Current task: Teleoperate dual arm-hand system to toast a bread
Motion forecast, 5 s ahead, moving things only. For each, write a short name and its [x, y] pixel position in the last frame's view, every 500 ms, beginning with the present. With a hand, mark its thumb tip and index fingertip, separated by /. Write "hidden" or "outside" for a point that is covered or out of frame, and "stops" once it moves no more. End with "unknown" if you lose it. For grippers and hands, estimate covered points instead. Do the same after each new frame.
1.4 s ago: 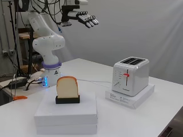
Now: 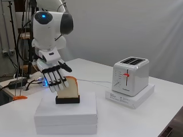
slice of bread: [67, 89] [71, 85] [87, 68] [124, 51] [128, 54] [133, 58] [137, 61] stops
five-fingered robot hand: [71, 71]/[67, 86] [66, 79]/[65, 84] [84, 61]/[85, 62] [121, 44]/[126, 42] [126, 48]/[132, 46] [131, 52]/[137, 51] [134, 56]/[141, 56] [128, 65]/[136, 65] [122, 73]/[132, 76] [127, 65]/[139, 68] [120, 79]/[132, 86]

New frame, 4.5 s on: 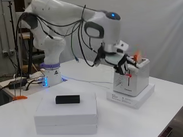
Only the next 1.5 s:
slice of bread: [138, 61] [138, 61] [137, 65] [137, 68]
red toaster lever: [129, 75] [129, 75] [129, 80] [129, 84]
five-fingered robot hand: [127, 65]/[139, 68] [120, 79]/[132, 86] [119, 87]/[131, 94] [119, 95]/[129, 101]

